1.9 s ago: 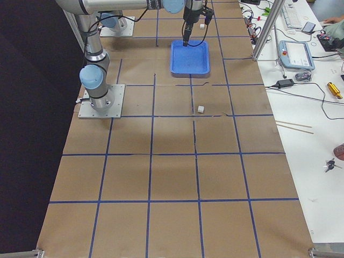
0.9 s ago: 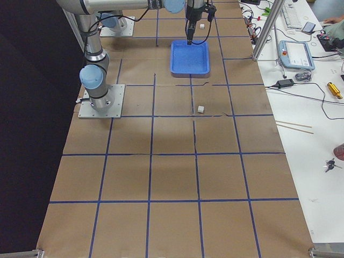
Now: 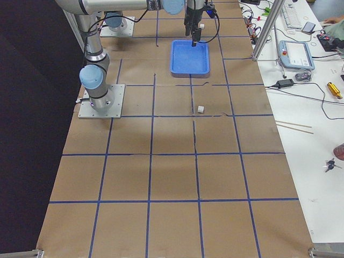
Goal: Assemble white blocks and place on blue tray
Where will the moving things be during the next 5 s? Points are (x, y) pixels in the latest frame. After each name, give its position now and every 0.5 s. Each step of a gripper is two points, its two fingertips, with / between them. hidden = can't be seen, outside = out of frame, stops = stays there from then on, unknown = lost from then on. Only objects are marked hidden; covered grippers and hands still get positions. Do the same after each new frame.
small white block: (202, 26) hidden hidden hidden hidden (202, 26) (202, 27) (202, 28) (198, 37) (193, 44) (189, 50)
robot's left gripper: outside (203, 1)/(192, 2) (207, 9)/(196, 8) (208, 21)/(197, 20) (207, 26)/(197, 25) (204, 27)/(200, 26) (205, 24)/(201, 23) (205, 28)/(201, 28) (200, 37)/(196, 36) (195, 47)/(190, 46) (189, 53)/(185, 53)
robot's right gripper: (188, 36)/(193, 46) (187, 47)/(201, 55) (187, 63)/(204, 69) (189, 78)/(206, 83) (197, 86)/(214, 89) (195, 94)/(211, 97) (194, 104)/(208, 107) (195, 107)/(209, 110) (195, 107)/(209, 110) (196, 107)/(208, 110) (198, 108)/(206, 110)

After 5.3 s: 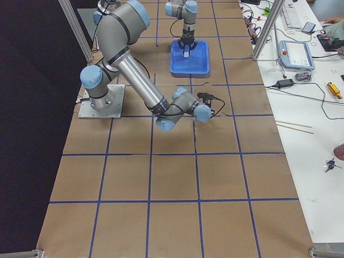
robot's left gripper: (189, 55)/(184, 55) (190, 56)/(184, 55) (194, 51)/(182, 50) (195, 34)/(182, 33) (191, 15)/(178, 14) outside/(174, 2) outside outside outside stops
robot's right gripper: (200, 108)/(205, 109) (204, 105)/(210, 106) (205, 90)/(211, 91) (203, 76)/(209, 76) (197, 65)/(202, 65) (193, 57)/(198, 57) (189, 53)/(194, 53) (188, 55)/(193, 55) (187, 58)/(192, 58) stops

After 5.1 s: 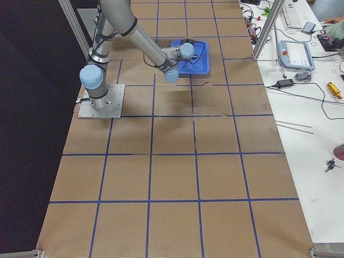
robot's right gripper: (184, 58)/(189, 58) (184, 59)/(189, 59) (184, 59)/(189, 59) (184, 59)/(189, 59) (184, 58)/(189, 58) (181, 58)/(193, 58) (186, 55)/(198, 57) (188, 54)/(199, 60) (190, 53)/(199, 63) (191, 49)/(195, 60) (193, 44)/(194, 55)

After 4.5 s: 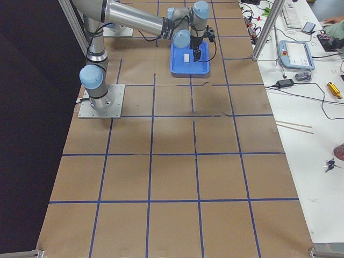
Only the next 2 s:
robot's right gripper: (191, 49)/(195, 61) (193, 44)/(194, 55) (194, 37)/(194, 48) (192, 32)/(191, 43) (191, 32)/(190, 42)

